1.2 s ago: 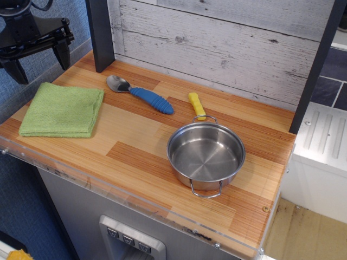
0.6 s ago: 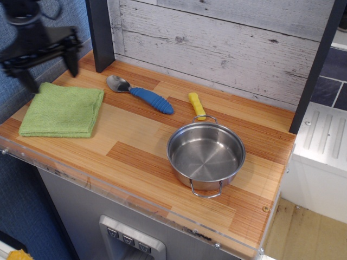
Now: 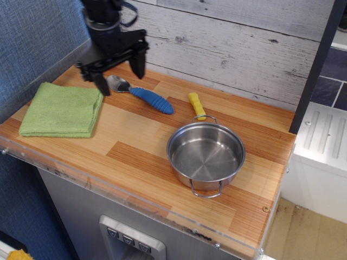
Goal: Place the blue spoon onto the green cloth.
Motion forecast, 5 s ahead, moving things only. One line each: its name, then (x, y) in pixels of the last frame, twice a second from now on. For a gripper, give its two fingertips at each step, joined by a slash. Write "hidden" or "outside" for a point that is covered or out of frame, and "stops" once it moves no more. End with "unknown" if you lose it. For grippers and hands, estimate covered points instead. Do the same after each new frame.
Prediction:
blue-handled spoon: (141, 95) (141, 95) (142, 94) (143, 93) (141, 90) (117, 81) (81, 71) (66, 93) (56, 107) (56, 111) (56, 112)
black robot gripper: (107, 96)/(141, 79) (135, 98)/(164, 82) (142, 105)/(166, 92) (146, 107)/(161, 99) (143, 103)/(158, 96) (117, 97)/(135, 89) (80, 91)/(100, 82) (63, 109)/(84, 101) (51, 121)/(75, 112) (44, 124)/(77, 113) (45, 97)/(83, 83)

